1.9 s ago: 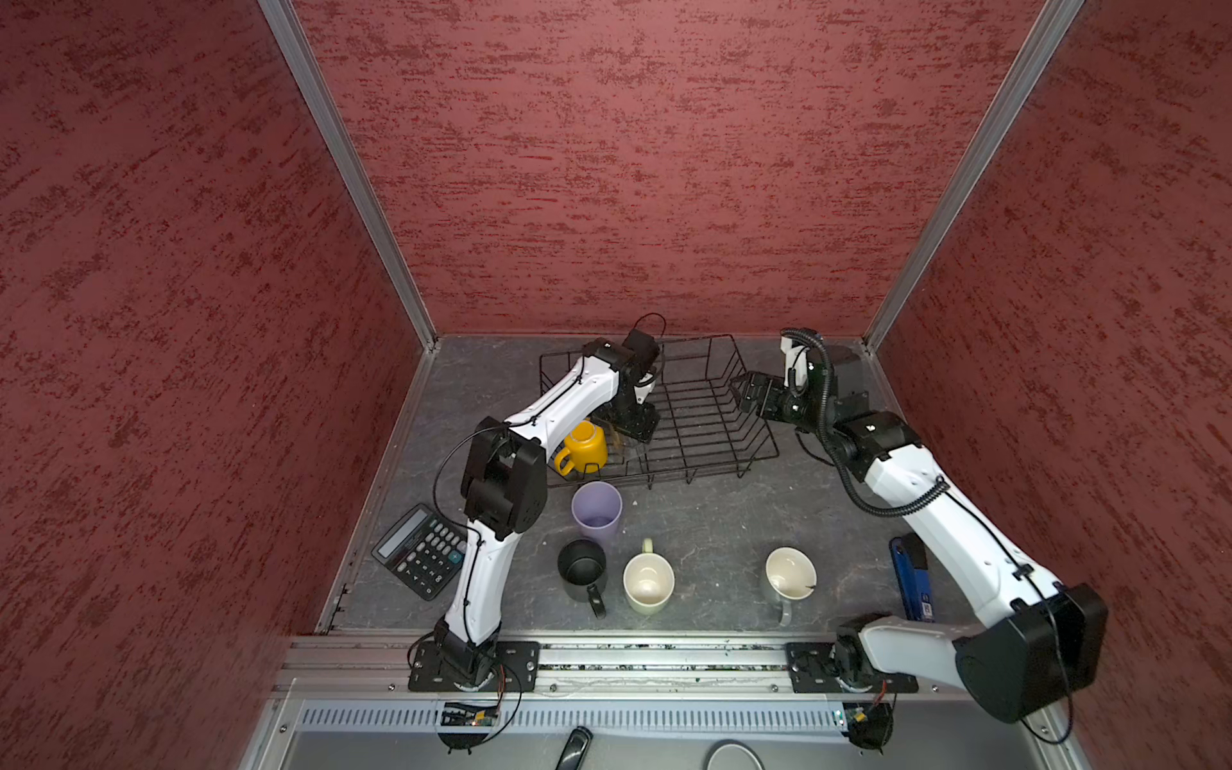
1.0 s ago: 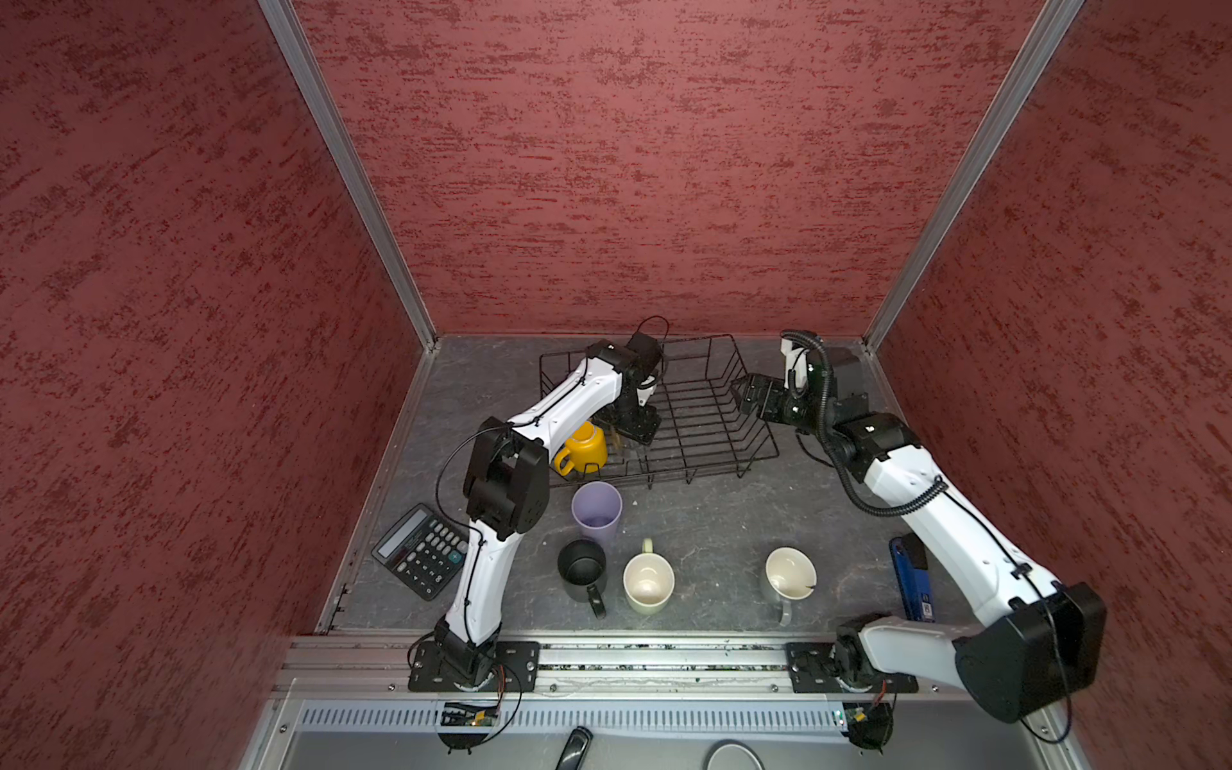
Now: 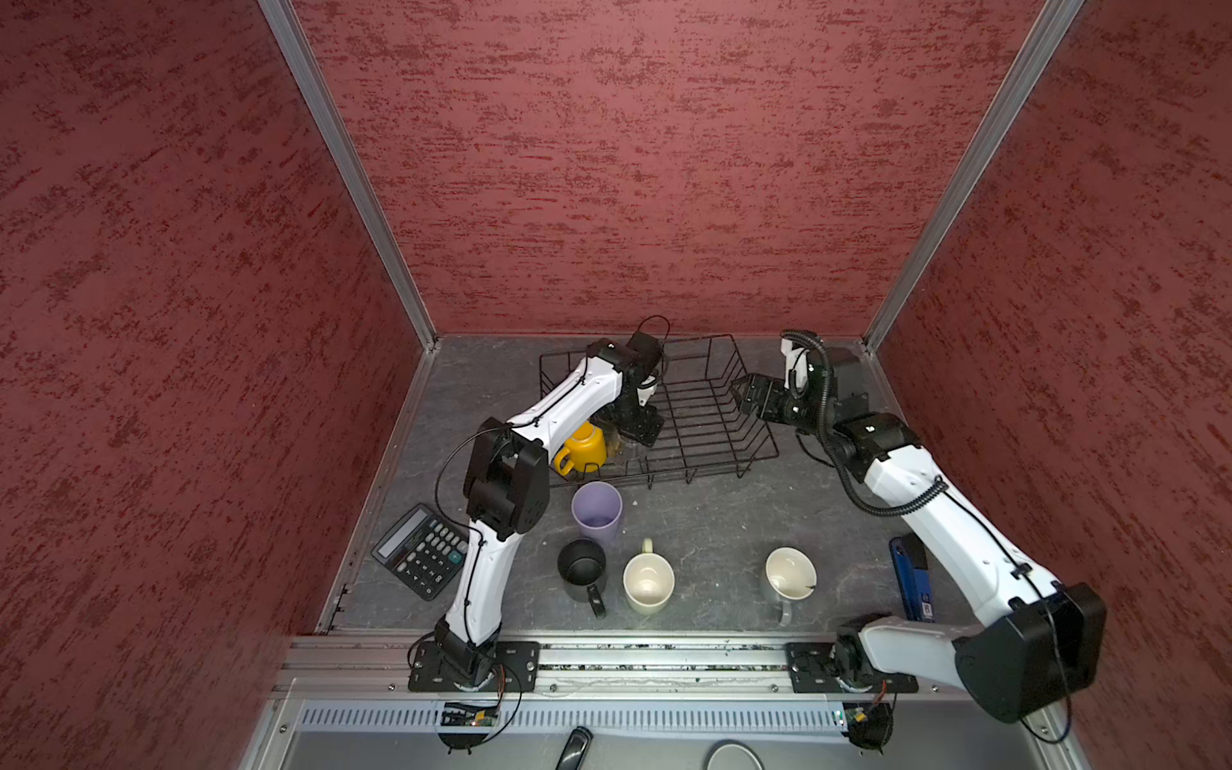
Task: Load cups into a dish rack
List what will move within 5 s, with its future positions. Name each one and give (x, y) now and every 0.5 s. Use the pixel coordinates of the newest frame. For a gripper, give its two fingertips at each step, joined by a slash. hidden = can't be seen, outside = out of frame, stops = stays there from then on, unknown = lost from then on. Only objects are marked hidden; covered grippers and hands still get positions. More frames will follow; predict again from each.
grey-white mug: (787, 576) (787, 576) (787, 576) (787, 576) (787, 577) (786, 581) (789, 580) (789, 574) (772, 520) (738, 428) (715, 389)
robot's left gripper: (612, 429)/(650, 445) (612, 422)/(654, 439) (579, 352)/(627, 365) (529, 353)/(577, 358) (522, 353)/(571, 358) (522, 354)/(570, 359) (522, 354)/(570, 359) (522, 354)/(569, 359) (520, 359)/(567, 363) (546, 359)/(589, 382) (612, 370)/(638, 418)
robot's right gripper: (732, 385)/(774, 393) (735, 391)/(775, 399) (743, 447)/(788, 453) (747, 531)/(792, 536) (752, 578)/(791, 586) (732, 578)/(764, 585) (752, 579)/(773, 584) (772, 578)/(776, 579) (764, 497)/(768, 498) (725, 400)/(729, 401) (711, 362)/(713, 364)

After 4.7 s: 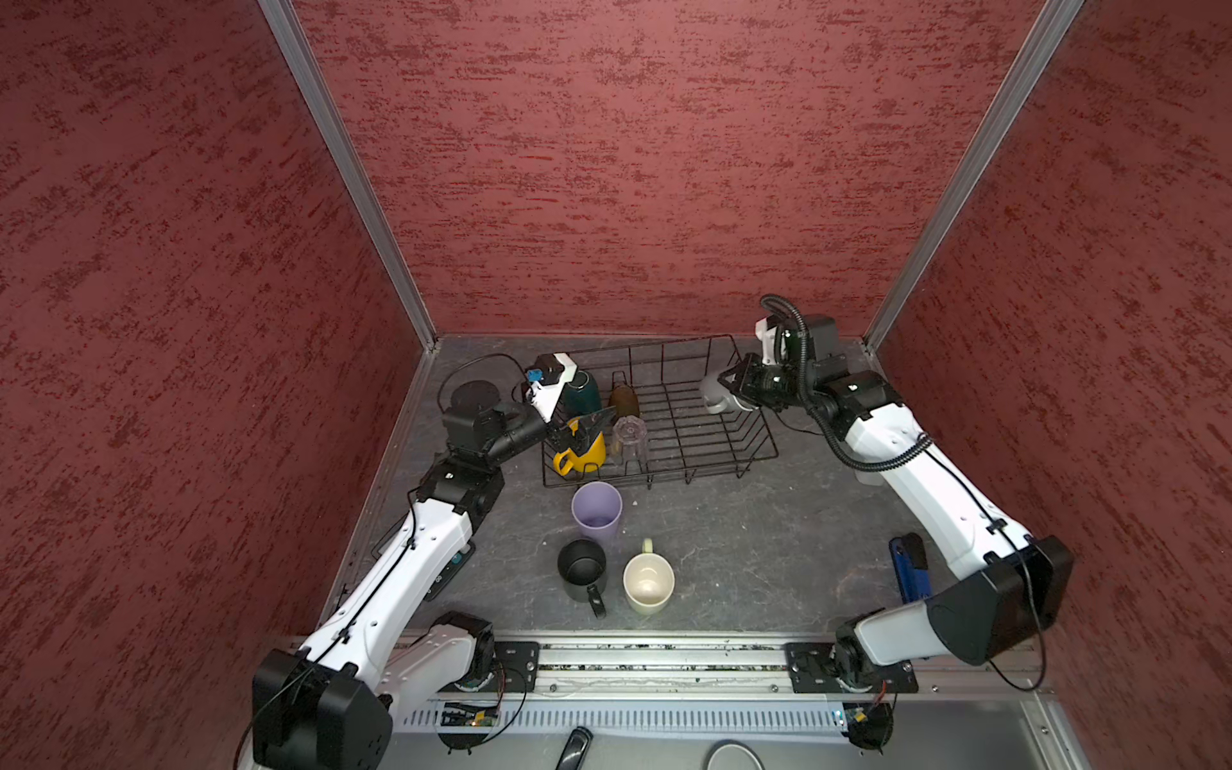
grey-white mug: (724, 391) (710, 389) (696, 386) (685, 386) (678, 389) (670, 394) stops
robot's left gripper: (578, 368)/(614, 407) (624, 366)/(646, 417) (643, 364)/(658, 418) (654, 366)/(665, 421) (663, 366)/(672, 422) (668, 364)/(676, 421) (674, 365)/(679, 423) stops
robot's right gripper: (720, 377)/(723, 379) (703, 366)/(704, 367) (696, 371)/(697, 373) (696, 369)/(696, 371) (686, 376)/(686, 378) stops

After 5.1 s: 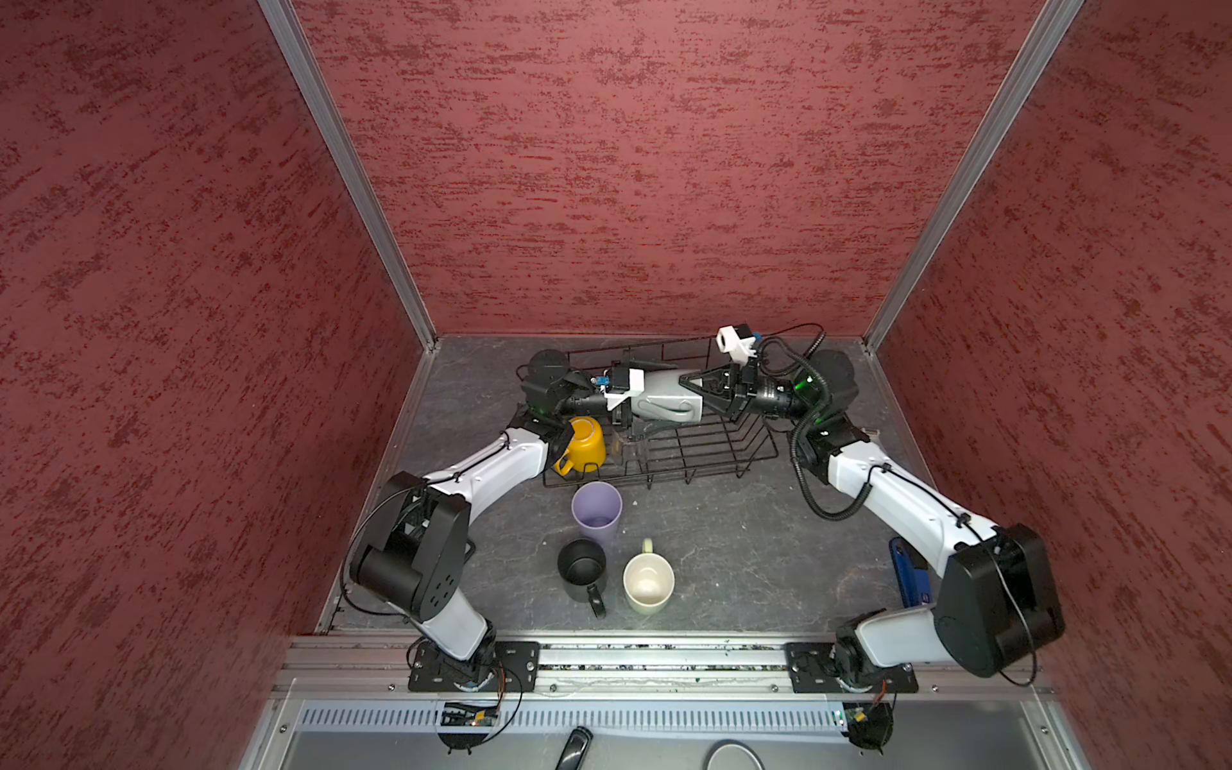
grey-white mug: (668, 397) (668, 397) (668, 397) (668, 397) (669, 397) (670, 397) (671, 397) (672, 378) (674, 347) (680, 336) (679, 353)
robot's left gripper: (678, 368)/(680, 423) (678, 371)/(680, 422) (680, 368)/(681, 427) (680, 371)/(681, 426) (680, 373)/(681, 423) (681, 373)/(682, 422) (683, 372)/(684, 421) (678, 366)/(684, 412) (663, 327)/(687, 354) (660, 343)/(690, 354) (659, 360)/(693, 370)
robot's right gripper: (679, 379)/(679, 381) (680, 379)/(679, 381) (680, 378)/(679, 381) (681, 379)/(680, 381) (681, 381)/(680, 383) (682, 379)/(680, 382) (687, 374)/(683, 384) (720, 355)/(716, 374) (758, 343)/(792, 362) (767, 354)/(809, 370) (764, 376)/(806, 390)

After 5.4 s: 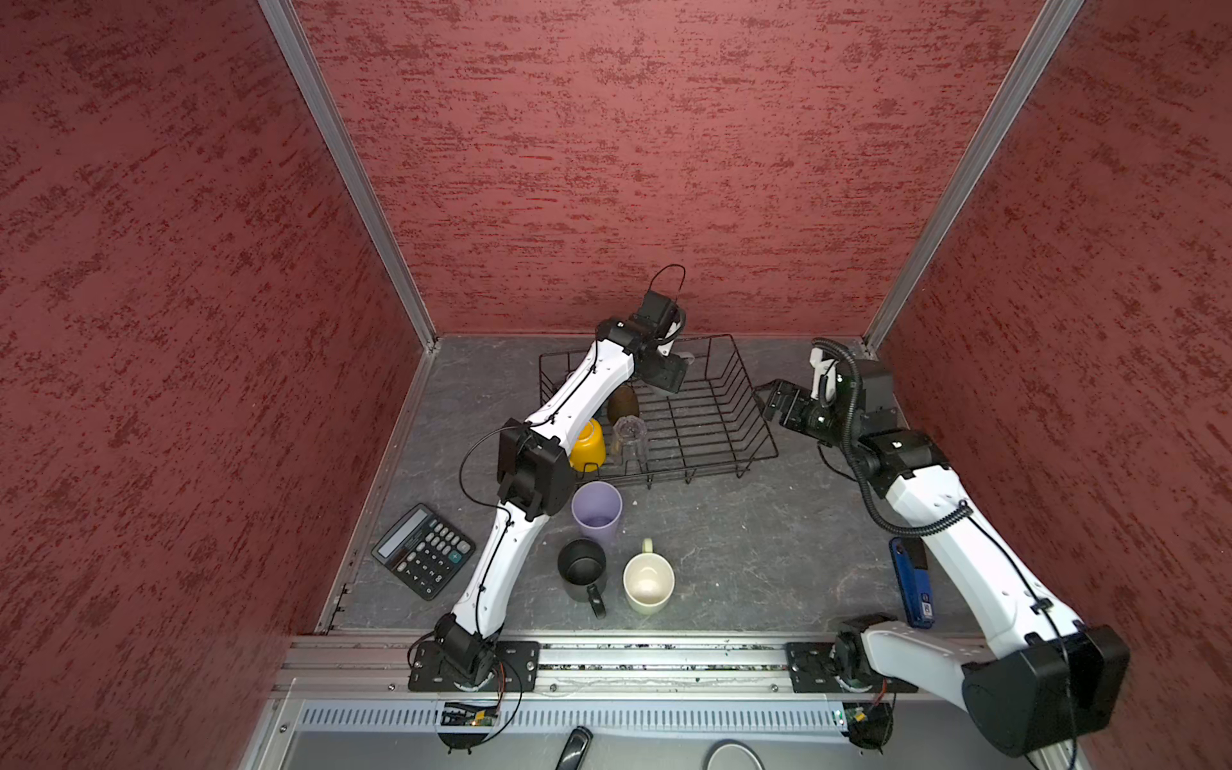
grey-white mug: (672, 370) (673, 383) (669, 388) (668, 396) stops
robot's left gripper: (646, 369)/(680, 382) (649, 381)/(679, 398) (646, 385)/(676, 401) (645, 387)/(675, 405) (649, 389)/(683, 413) (655, 385)/(687, 413) (642, 323)/(687, 346) (553, 326)/(600, 325) (539, 336)/(582, 329) (528, 335)/(570, 327) (524, 338)/(565, 329)
robot's right gripper: (755, 391)/(794, 407) (750, 398)/(786, 414) (747, 396)/(781, 412) (744, 396)/(777, 413) (742, 396)/(774, 413) (748, 393)/(782, 409) (745, 418)/(778, 424) (671, 523)/(699, 508) (665, 575)/(688, 558) (652, 584)/(670, 570) (661, 571)/(668, 565)

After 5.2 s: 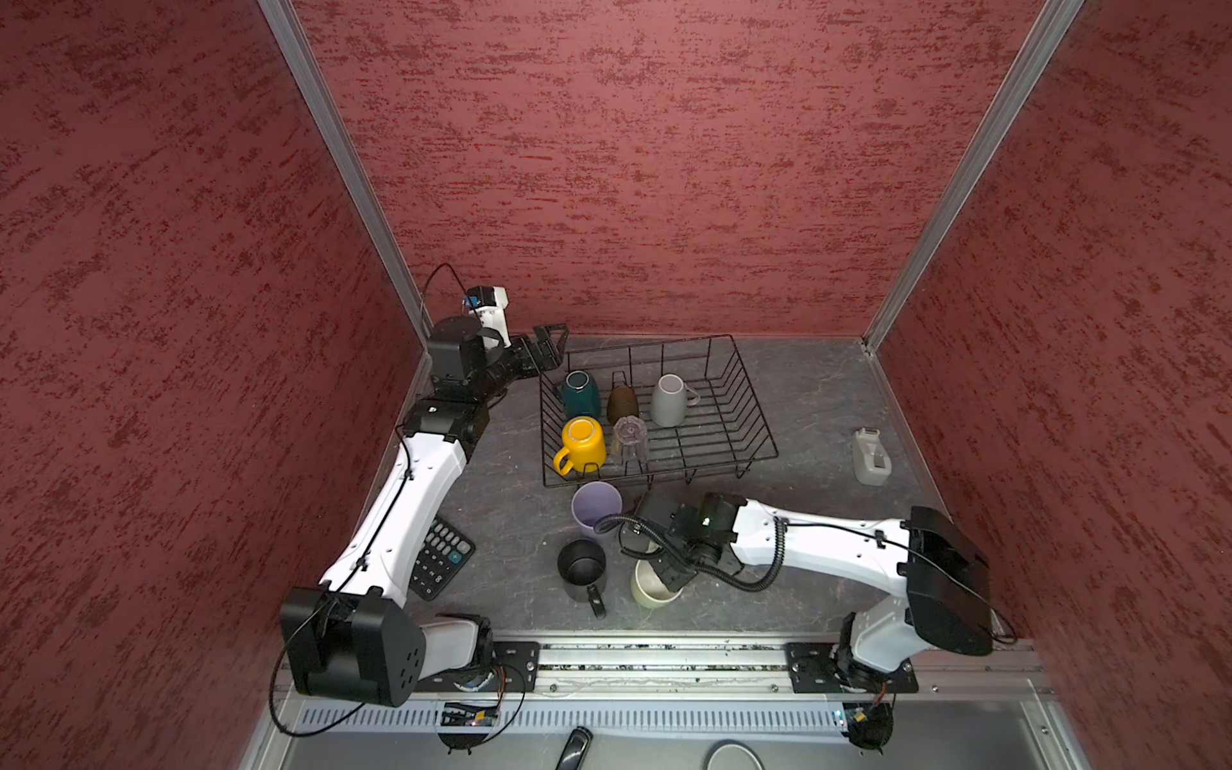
pale green mug: (656, 577) (680, 504) (703, 416) (687, 395) (684, 400) (681, 400) (680, 400) (681, 402) (685, 399) (682, 392) (687, 358)
robot's left gripper: (525, 337)/(565, 328) (546, 334)/(585, 337) (617, 350)/(644, 396) (648, 371)/(660, 426) (663, 367)/(671, 426) (680, 373)/(683, 432) (693, 373)/(692, 430) (695, 379)/(693, 431) (696, 376)/(695, 427) (690, 372)/(694, 419) (684, 347)/(699, 382)
robot's right gripper: (670, 568)/(673, 565) (701, 499)/(704, 498) (719, 420)/(721, 420) (700, 399)/(702, 400) (694, 405)/(695, 406) (690, 407)/(691, 408) (689, 406)/(689, 407) (689, 409)/(689, 411) (689, 405)/(690, 408) (695, 395)/(699, 403) (764, 362)/(794, 379)

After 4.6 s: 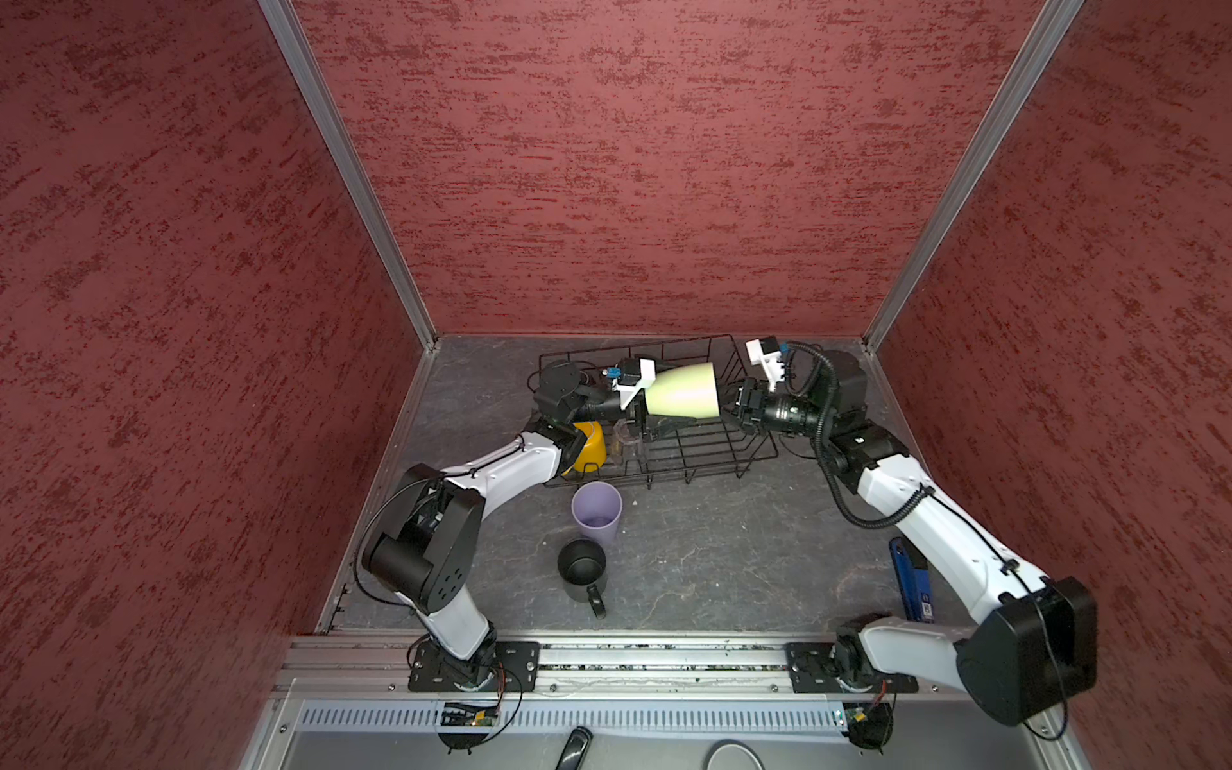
pale green mug: (681, 391) (688, 353) (688, 357) (684, 391) (689, 417) (686, 427) (680, 438) stops
robot's left gripper: (688, 370)/(694, 417) (683, 342)/(700, 375) (677, 353)/(702, 366) (671, 391)/(703, 404) (673, 412)/(706, 428) (670, 418)/(703, 435) (666, 432)/(697, 451) (665, 432)/(695, 454) (662, 425)/(698, 452) (664, 420)/(700, 447) (650, 364)/(696, 390)
robot's right gripper: (700, 393)/(706, 402) (770, 361)/(804, 378) (781, 360)/(821, 377) (781, 363)/(820, 380) (780, 369)/(820, 386) (778, 372)/(817, 389) stops

